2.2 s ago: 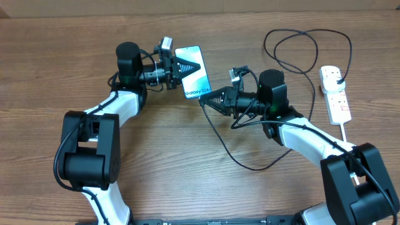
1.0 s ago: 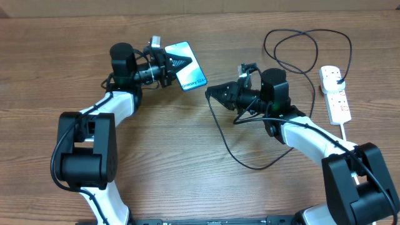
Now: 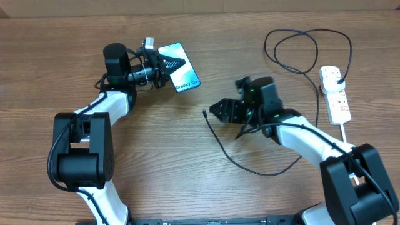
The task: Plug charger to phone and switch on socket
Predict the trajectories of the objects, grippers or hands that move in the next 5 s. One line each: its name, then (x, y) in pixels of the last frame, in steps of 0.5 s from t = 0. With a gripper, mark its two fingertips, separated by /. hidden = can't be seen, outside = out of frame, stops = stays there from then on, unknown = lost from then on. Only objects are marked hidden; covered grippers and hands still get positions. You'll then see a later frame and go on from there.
Galaxy smartphone: (179, 67) (175, 66) (171, 65) (169, 65) (167, 69) (168, 71) (171, 70) (174, 70) (176, 69) (176, 69) (175, 66)
black charger cable plug: (205, 113) (205, 113) (205, 113) (205, 113) (197, 112) (189, 114) (189, 106) (189, 99) (189, 94) stops
robot's left gripper: (183, 62)/(183, 61) (174, 59)/(174, 59) (174, 59)/(174, 59) (174, 59)/(174, 59) (172, 64)/(172, 64) (172, 66)/(172, 65) (180, 65)/(180, 65) (182, 64)/(182, 64) (181, 64)/(181, 63) stops
robot's right gripper: (211, 111)/(225, 111) (198, 124)/(217, 114) (205, 123)/(217, 116) (208, 122)/(208, 122) (201, 119)/(201, 119) (193, 122)/(193, 122) (190, 113)/(190, 113) (189, 106)/(189, 106) (193, 103)/(193, 103) stops

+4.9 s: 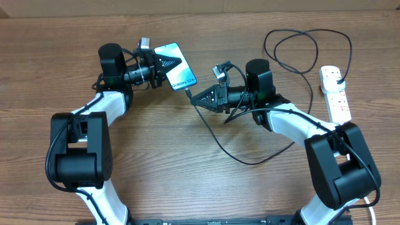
Galaxy smartphone: (175, 66) (175, 66) (175, 66) (175, 66) (176, 66) (176, 66) (176, 66) (176, 66) (174, 66) (173, 65) (153, 62)
black charger cable plug: (188, 92) (188, 92) (188, 92) (188, 92) (188, 91) (188, 91) (188, 91) (188, 91) (188, 91) (176, 104) (176, 104)
robot's left gripper: (181, 61)/(181, 61) (181, 61)/(181, 61) (181, 61)/(181, 61) (181, 61)/(181, 60) (182, 61)/(182, 60) (181, 61)/(182, 60) (181, 61)/(181, 60) (181, 61)/(181, 60) (179, 60)/(179, 59) (178, 60)/(178, 59) (155, 55)/(155, 55)
robot's right gripper: (192, 101)/(192, 101) (192, 100)/(192, 100) (192, 100)/(192, 100) (192, 100)/(192, 100) (192, 100)/(192, 100) (192, 99)/(192, 99) (193, 97)/(193, 97) (192, 95)/(192, 95) (192, 95)/(193, 95) (193, 95)/(193, 95) (175, 107)/(185, 105)

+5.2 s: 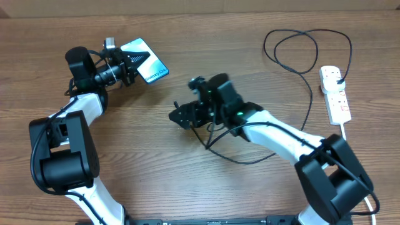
Galaxy smartphone: (144, 61) (143, 60) (137, 61) (137, 61) (137, 61) (137, 62) (137, 62) (140, 61) (145, 71) (159, 89) (180, 94)
black charger cable plug: (176, 104) (176, 104) (176, 104) (176, 104) (176, 105) (176, 107) (176, 109) (178, 112) (189, 116) (215, 124) (219, 132)
robot's left gripper: (149, 55)/(149, 54) (147, 54)/(147, 54) (141, 56)/(141, 55) (141, 56)/(141, 55) (141, 56)/(141, 55) (141, 56)/(141, 55) (141, 56)/(141, 56) (144, 57)/(144, 56) (157, 63)/(157, 62) (166, 81)/(165, 81) (189, 89)/(189, 88)
robot's right gripper: (172, 116)/(188, 109) (174, 105)/(189, 90) (171, 113)/(185, 97) (173, 113)/(181, 104) (175, 108)/(182, 102) (180, 103)/(181, 102) (179, 109)/(179, 109) (181, 107)/(181, 107) (195, 120)/(195, 120) (211, 140)/(211, 140) (224, 135)/(224, 135)

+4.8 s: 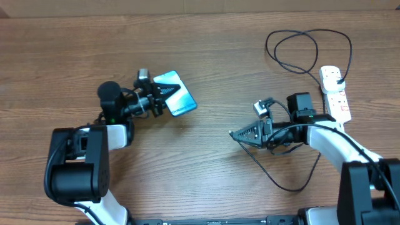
Galaxy smartphone: (175, 93) (184, 94) (184, 94) (184, 94) (184, 94) (184, 94) (184, 94) (183, 94) (182, 93) stops
black charger cable plug: (232, 133) (205, 130) (196, 124) (196, 119) (196, 119) (195, 119) (195, 119) (195, 118) (196, 117) (195, 115) (195, 113)
robot's left gripper: (181, 88)/(181, 87) (190, 88)/(190, 88) (190, 88)/(190, 88) (190, 89)/(190, 88) (189, 88)/(189, 88) (189, 88)/(189, 88) (189, 88)/(189, 88) (189, 88)/(189, 87) (188, 88)/(188, 87) (188, 87)/(188, 86) (186, 85)/(186, 84)
robot's right gripper: (233, 137)/(233, 137) (206, 132)/(206, 132) (198, 124)/(198, 124) (197, 120)/(197, 120) (197, 121)/(197, 121) (197, 122)/(197, 122) (197, 122)/(197, 122) (198, 120)/(198, 120) (198, 120)/(198, 120) (198, 118)/(198, 118) (199, 114)/(199, 114)

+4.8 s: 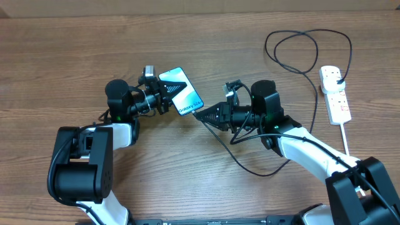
Galaxy smartphone: (181, 91) (180, 89) (179, 88) (180, 90) (181, 92) (181, 95) (182, 93) (193, 77) (197, 90) (196, 93) (194, 96)
black charger cable plug: (195, 114) (194, 112) (194, 111) (192, 114) (191, 118) (189, 123) (189, 121) (199, 106) (199, 114) (197, 117) (197, 121)
robot's left gripper: (186, 85)/(186, 85) (186, 84)/(186, 83) (185, 82)/(185, 82) (186, 83)/(186, 82) (188, 87)/(188, 87) (191, 93)/(191, 93) (185, 97)/(185, 96) (199, 72)/(199, 72) (202, 88)/(203, 88) (194, 94)/(200, 91) (183, 98)/(198, 92)
robot's right gripper: (199, 115)/(199, 116) (197, 114)/(197, 114) (195, 112)/(195, 112) (194, 113)/(194, 113) (192, 118)/(192, 119) (193, 117)/(196, 119) (228, 117)/(241, 115) (234, 120)/(250, 116) (238, 122)/(258, 119) (240, 121)/(260, 119) (245, 120)/(270, 119)

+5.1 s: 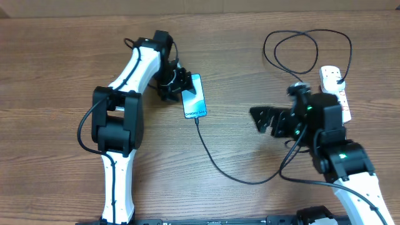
robot's left gripper: (178, 100)/(194, 92) (150, 87)/(175, 76) (166, 65)/(196, 62) (184, 68)/(215, 69) stops
robot's right gripper: (253, 111)/(280, 111) (330, 89)/(355, 106) (360, 95)/(360, 95) (351, 94)/(351, 94) (344, 92)/(344, 92) (346, 91)/(346, 91) (345, 93)/(345, 93) (343, 92)/(343, 92) (342, 92)/(342, 92) stops

